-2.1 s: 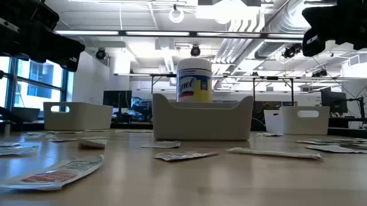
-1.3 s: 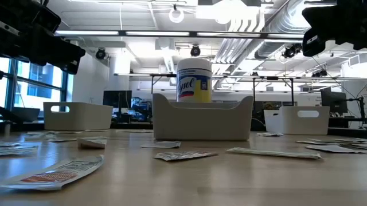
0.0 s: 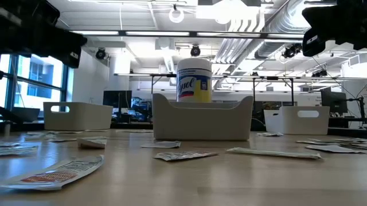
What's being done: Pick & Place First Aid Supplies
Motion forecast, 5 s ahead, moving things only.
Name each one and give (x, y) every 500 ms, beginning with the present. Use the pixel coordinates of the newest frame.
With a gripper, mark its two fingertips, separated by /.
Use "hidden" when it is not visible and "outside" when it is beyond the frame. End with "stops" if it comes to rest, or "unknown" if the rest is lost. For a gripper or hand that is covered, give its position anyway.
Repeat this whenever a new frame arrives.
long white bandage packet: (135, 131) (135, 131) (135, 131) (135, 131) (135, 131) (135, 131) (138, 120) (149, 95) (160, 71) (173, 67) (189, 94)
robot's left gripper: (85, 44)/(81, 41) (97, 35)/(96, 32) (116, 44)/(116, 43) (136, 90)/(140, 90) (138, 121)/(142, 122) (143, 128)/(146, 130) (142, 133)/(143, 133) (148, 112)/(148, 112) (153, 48)/(153, 48) (171, 59)/(171, 59) (203, 90)/(203, 90)

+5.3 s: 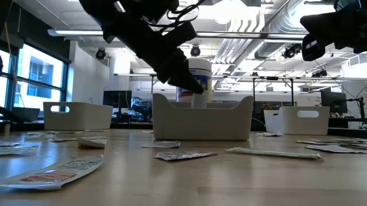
white bandage packet: (77, 139) (77, 139) (77, 139) (77, 139) (77, 139) (77, 139) (77, 138) (108, 120) (147, 98) (178, 81) hidden
robot's left gripper: (201, 90)/(201, 90) (202, 90)/(202, 90) (205, 60)/(205, 60) (117, 79)/(115, 79) (80, 118)/(76, 120) (68, 139)/(62, 143) (63, 149)/(61, 150) (84, 130)/(84, 130) (152, 32)/(152, 32) (172, 81)/(172, 81) (170, 107)/(170, 107)

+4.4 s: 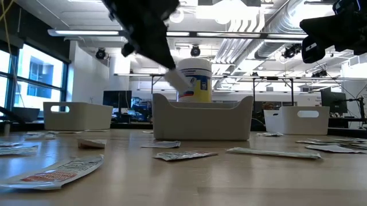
long white bandage packet: (274, 153) (274, 153) (274, 153) (274, 153) (274, 153) (273, 152) (271, 152) (272, 145) (248, 111) (195, 91) hidden
robot's left gripper: (173, 68)/(173, 68) (170, 104)/(170, 104) (172, 102)/(175, 102) (227, 34)/(231, 27) (264, 130)/(273, 133) (240, 137)/(247, 141) (232, 145)/(238, 150) (240, 147)/(241, 148) (249, 114)/(249, 114) (180, 76)/(180, 76) (171, 114)/(171, 114)
robot's right gripper: (302, 24)/(301, 24) (302, 25)/(301, 26) (301, 28)/(301, 28) (301, 31)/(301, 31) (301, 34)/(300, 34) (300, 36)/(300, 36) stops

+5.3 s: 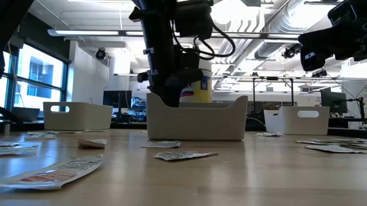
long white bandage packet: (11, 151) (11, 151) (11, 151) (11, 151) (9, 143) (13, 142) (25, 127) (94, 68) (185, 93) (175, 103) hidden
robot's left gripper: (171, 112)/(174, 114) (128, 45)/(130, 44) (0, 48)/outside outside outside outside outside (101, 47)/(101, 47) (179, 84)/(179, 84) (170, 92)/(170, 92) (165, 70)/(164, 67)
robot's right gripper: (300, 39)/(300, 39) (300, 41)/(300, 41) (300, 42)/(299, 43) (300, 43)/(300, 43) (300, 43)/(300, 43) (300, 46)/(300, 46) stops

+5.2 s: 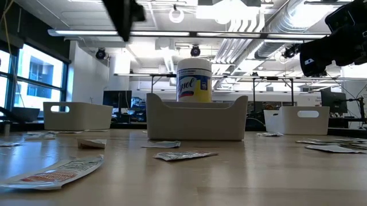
wide white bandage packet: (40, 137) (40, 137) (40, 137) (40, 137) (42, 136) (101, 86) (165, 50) hidden hidden hidden hidden
robot's left gripper: (125, 42)/(120, 35) (44, 63)/(30, 60) (51, 112)/(46, 115) (46, 135)/(42, 139) (47, 139)/(46, 139) (97, 85)/(97, 85) (164, 29)/(164, 29) (172, 92)/(172, 92) (174, 77)/(175, 78) outside outside

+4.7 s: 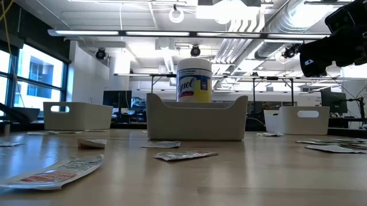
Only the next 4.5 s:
robot's left gripper: outside outside outside outside outside (126, 35)/(126, 35) (167, 95)/(167, 95) (172, 97)/(173, 98) (161, 27)/(160, 20) (95, 26)/(89, 20)
robot's right gripper: (300, 49)/(300, 50) (300, 49)/(300, 50) (300, 49)/(300, 50) (300, 49)/(300, 50) (300, 49)/(300, 50) (300, 49)/(300, 50) (300, 49)/(300, 50) (300, 49)/(300, 50) (300, 49)/(300, 50) (296, 12)/(295, 13)

